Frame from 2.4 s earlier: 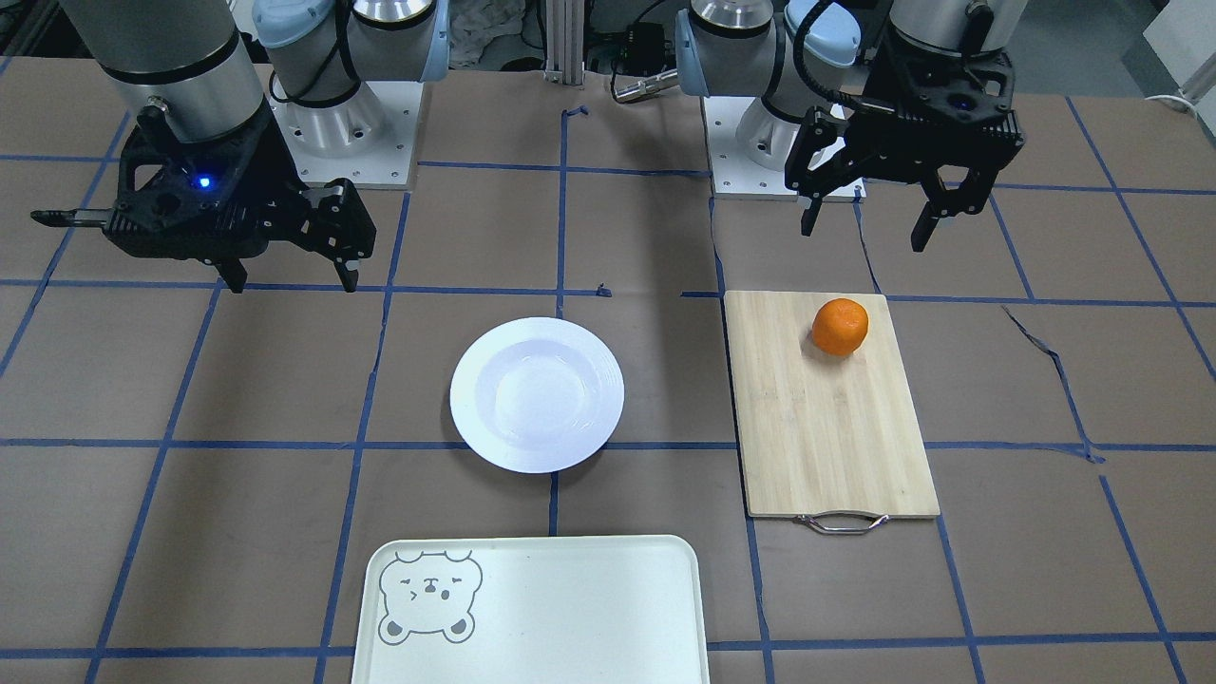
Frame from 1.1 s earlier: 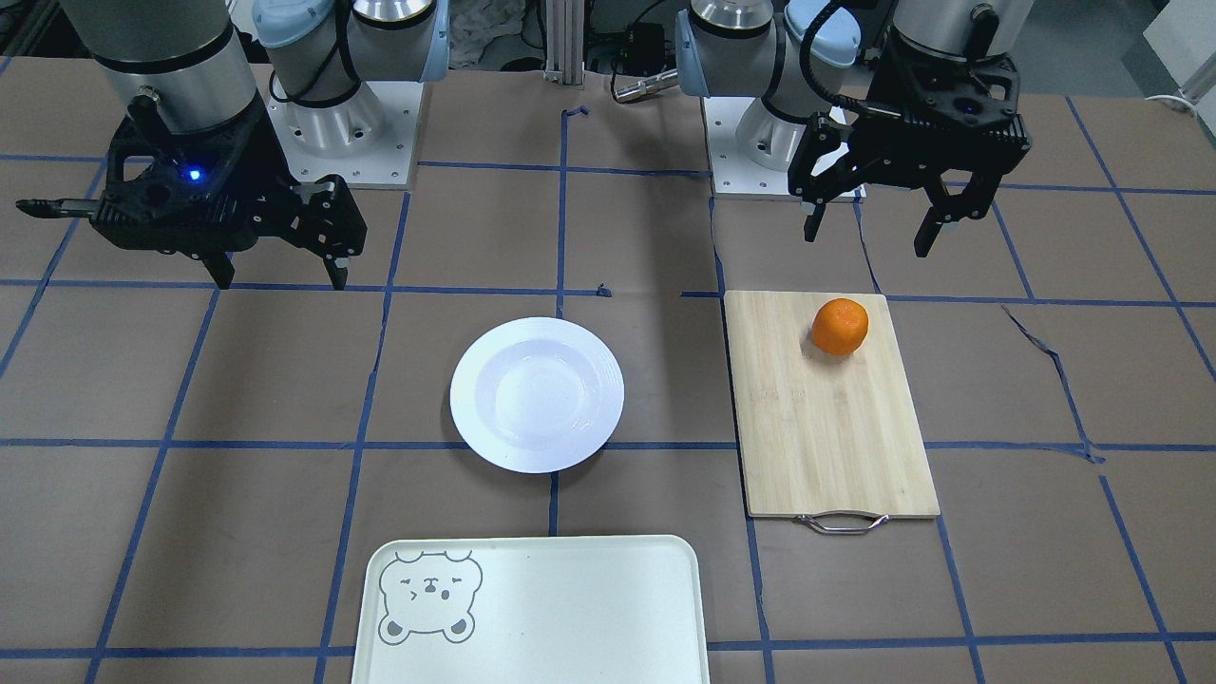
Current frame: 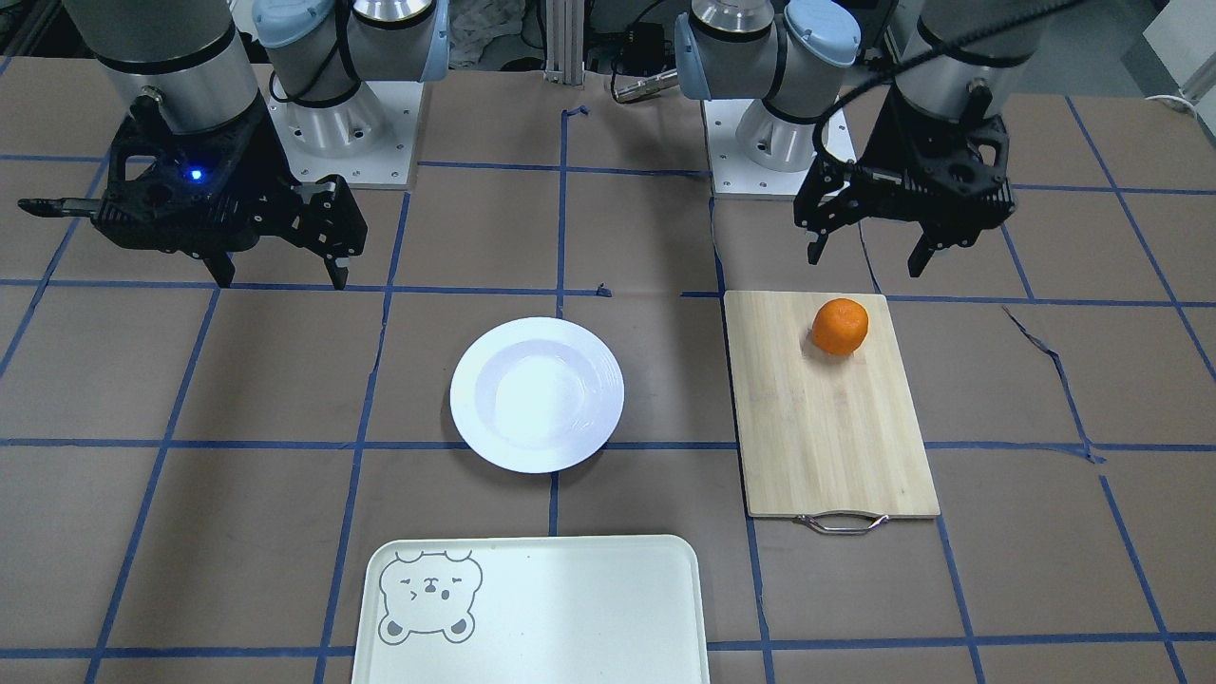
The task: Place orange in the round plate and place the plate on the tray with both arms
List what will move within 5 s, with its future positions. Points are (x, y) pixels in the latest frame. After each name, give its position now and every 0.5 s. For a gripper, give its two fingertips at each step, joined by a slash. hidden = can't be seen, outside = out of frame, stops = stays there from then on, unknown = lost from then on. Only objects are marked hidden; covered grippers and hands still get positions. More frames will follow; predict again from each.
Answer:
orange: (840, 327) (840, 327) (838, 328) (835, 330) (834, 332) (834, 335) (834, 339) (768, 351) (658, 368) (558, 384) (551, 387)
robot's left gripper: (906, 269)/(814, 258) (886, 291)/(811, 286) (885, 290)/(816, 288) (884, 304)/(819, 304) (865, 309)/(804, 308) (867, 324)/(806, 324) (859, 331)/(811, 330) (819, 364)/(769, 367) (671, 365)/(621, 373) (580, 377)/(530, 387) (567, 386)/(512, 397)

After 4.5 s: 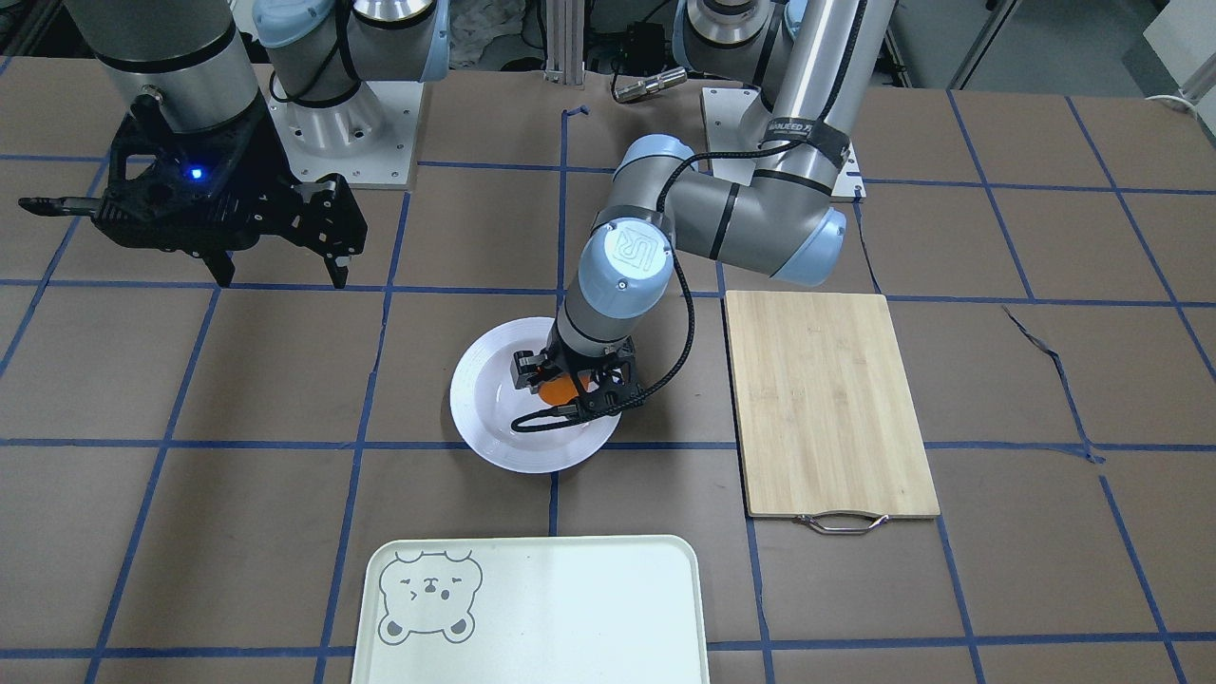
orange: (559, 384) (552, 387) (545, 390) (538, 393) (538, 393) (538, 393) (538, 393) (538, 393) (541, 394) (546, 396) (546, 409)
robot's left gripper: (585, 375)/(535, 385) (565, 386)/(514, 396) (601, 377)/(532, 392) (699, 340)/(622, 349) (742, 272)/(658, 277) (764, 220)/(678, 225) (818, 200)/(731, 209) stops
robot's right gripper: (339, 282)/(235, 280) (340, 282)/(236, 280) (349, 287)/(247, 287) (391, 333)/(300, 337) (452, 386)/(377, 394) (497, 398)/(436, 409) (503, 390)/(446, 401) (506, 380)/(451, 389) (503, 384)/(466, 391) (502, 391)/(485, 394) (493, 401)/(489, 401)

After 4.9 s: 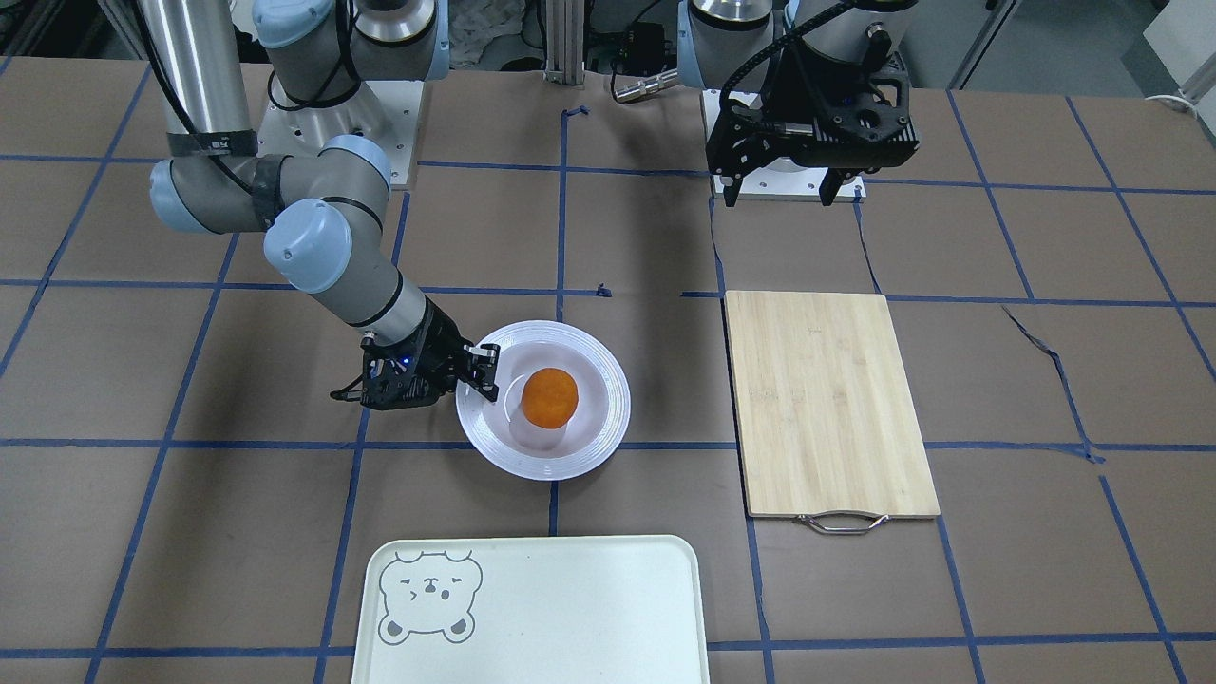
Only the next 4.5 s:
orange: (549, 397) (535, 443) (525, 518) (524, 626) (534, 641) (537, 649) stops
white round plate: (543, 399) (527, 446) (516, 517) (516, 614) (520, 627) (523, 634) stops
robot's right gripper: (495, 396)/(490, 397) (488, 419)/(483, 419) (458, 506)/(453, 505) (465, 611)/(460, 609) (472, 621)/(464, 619) (443, 648)/(399, 638) (380, 584)/(298, 574) (340, 433)/(244, 424) (323, 383)/(222, 373) (318, 384)/(216, 374)

